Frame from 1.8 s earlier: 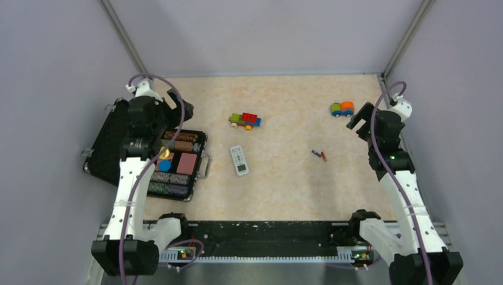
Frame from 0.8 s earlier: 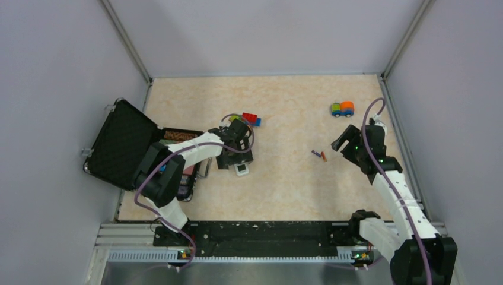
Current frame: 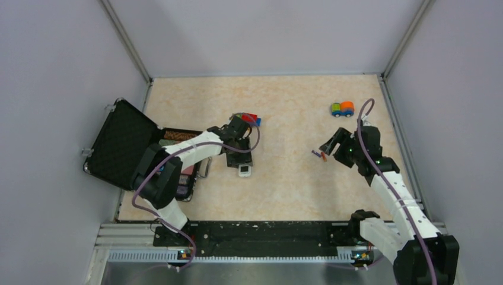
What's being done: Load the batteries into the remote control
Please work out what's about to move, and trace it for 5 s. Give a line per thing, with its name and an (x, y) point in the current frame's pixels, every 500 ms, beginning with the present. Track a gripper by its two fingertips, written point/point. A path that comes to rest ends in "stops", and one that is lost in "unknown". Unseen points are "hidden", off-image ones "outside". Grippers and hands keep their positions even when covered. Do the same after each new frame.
white remote control: (244, 162) (273, 141) (281, 132) (283, 130) (282, 136) (281, 140) (277, 140) (267, 143) (273, 167) (274, 178) (274, 180)
white battery cover: hidden hidden hidden hidden (288, 135) (288, 136) (285, 138) (274, 142) (280, 168) (280, 178) (280, 179)
robot's left gripper: (241, 167)/(251, 165) (270, 147)/(276, 148) (282, 138)/(284, 136) (282, 137)/(285, 135) (264, 131)/(279, 137) (269, 137)/(283, 143) (274, 139)/(278, 141) (261, 141)/(265, 141) (269, 169)/(273, 167) (269, 176)/(272, 174) (269, 176)/(272, 175)
robot's right gripper: (321, 148)/(334, 155) (295, 125)/(306, 126) (279, 120)/(284, 122) (281, 116)/(281, 119) (287, 124)/(288, 134) (286, 128)/(287, 139) (284, 128)/(285, 147) (285, 139)/(295, 150) (285, 156)/(292, 158) (286, 176)/(290, 177) (283, 178)/(288, 180)

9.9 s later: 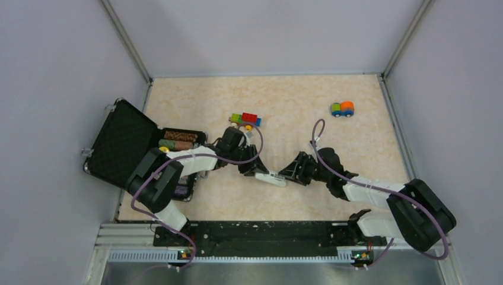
white remote control: (270, 179) (271, 178) (271, 178) (264, 178) (264, 178) (264, 173) (261, 162) (259, 146) (256, 146) (242, 155) (242, 158)
white battery cover: (277, 176) (277, 169) (295, 162) hidden hidden hidden hidden (299, 160) stops
robot's left gripper: (264, 176)/(268, 174) (264, 176)/(268, 174) (264, 175)/(268, 174) (258, 173)/(261, 174) (262, 171)/(264, 174) (261, 166)/(262, 169) (252, 139)/(259, 146) (256, 129)/(259, 129) (256, 129)/(258, 129) (240, 139)/(244, 139) (242, 142)/(246, 142)
robot's right gripper: (278, 173)/(284, 176) (278, 159)/(284, 162) (283, 146)/(293, 150) (276, 168)/(285, 161) (270, 179)/(276, 169) (266, 178)/(266, 176) (260, 164)/(260, 163) (258, 152)/(257, 151) (257, 149)/(257, 149) (294, 135)/(302, 138) (320, 156)/(328, 157)

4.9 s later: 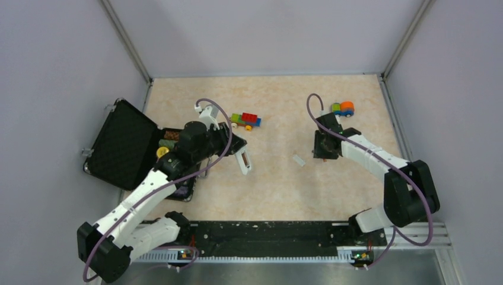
white remote control: (242, 157) (243, 158) (243, 157) (246, 155) (254, 152) (255, 148) (255, 150) (255, 150) (252, 150) stops
orange battery: (324, 156) (324, 156) (323, 155) hidden (281, 126) (263, 136) (256, 142) (258, 146) (256, 149) stops
blue-purple battery: (316, 154) (316, 154) (314, 154) (312, 155) (305, 159) (303, 160) hidden hidden hidden hidden hidden
robot's left gripper: (241, 142)/(245, 141) (242, 143)/(246, 143) (242, 141)/(246, 141) (247, 140)/(250, 140) (255, 137)/(257, 137) (254, 135)/(257, 133) (254, 138)/(257, 135) stops
robot's right gripper: (318, 156)/(326, 157) (325, 155)/(328, 155) (324, 154)/(326, 154) (312, 148)/(314, 148) (280, 124)/(281, 124) (257, 138)/(258, 137) (256, 139)/(257, 139) (256, 144)/(257, 143) (256, 147)/(257, 147) (253, 149)/(256, 147) (252, 151)/(259, 147)

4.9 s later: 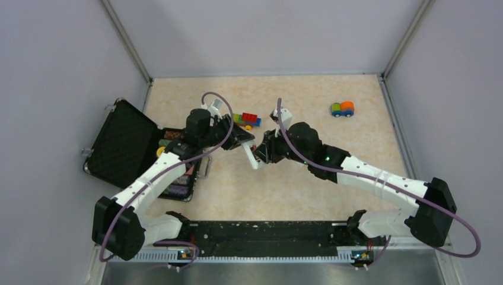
white remote control: (250, 151) (253, 149) (254, 142) (253, 140) (252, 140) (251, 140) (251, 140) (251, 144) (245, 150) (246, 150) (247, 146)
robot's left gripper: (251, 139)/(254, 137) (251, 136)/(254, 134) (252, 127)/(255, 125) (251, 126)/(253, 123) (250, 127)/(252, 125) (250, 126)/(252, 125) (248, 127)/(250, 125) (248, 130)/(250, 128) (246, 135)/(248, 134) (249, 134)/(250, 135) (249, 131)/(251, 131)
robot's right gripper: (253, 151)/(259, 148) (252, 143)/(270, 143) (256, 142)/(267, 160) (252, 134)/(258, 155) (251, 134)/(255, 155) (251, 138)/(253, 154) (252, 142)/(253, 153) (256, 138)/(258, 156) (283, 135)/(287, 149) (299, 147)/(307, 149) (303, 154)/(309, 154)

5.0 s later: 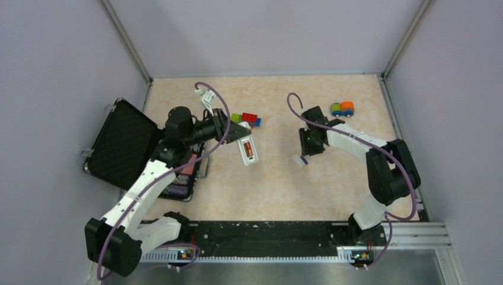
white remote control: (247, 146) (248, 137) (250, 129) (250, 122) (248, 116) (248, 114) (253, 116) (265, 121) (280, 134) (287, 144) (288, 146)
orange battery: (248, 149) (250, 141) (252, 133) (252, 126) (251, 120) (251, 118) (256, 121) (266, 125) (280, 137) (286, 146) (288, 149)
blue-purple battery: (303, 160) (304, 160) (305, 160) (304, 157) (299, 145) (290, 125) (288, 120) (287, 118) (285, 136) (290, 146) (291, 150)
robot's left gripper: (248, 130)/(251, 130) (249, 120)/(252, 120) (252, 114)/(254, 114) (251, 107)/(254, 107) (246, 103)/(249, 103) (247, 99)/(250, 100) (253, 102)/(254, 103) (265, 106)/(265, 105) (283, 121)/(284, 119) (293, 133)/(294, 131) (294, 136)/(295, 134)
robot's right gripper: (303, 155)/(309, 154) (303, 157)/(310, 156) (303, 158)/(309, 158) (306, 157)/(307, 157) (297, 136)/(298, 136) (289, 121)/(290, 120) (289, 117)/(289, 117) (283, 114)/(284, 114) (282, 134)/(282, 134) (289, 144)/(289, 144) (290, 148)/(290, 148)

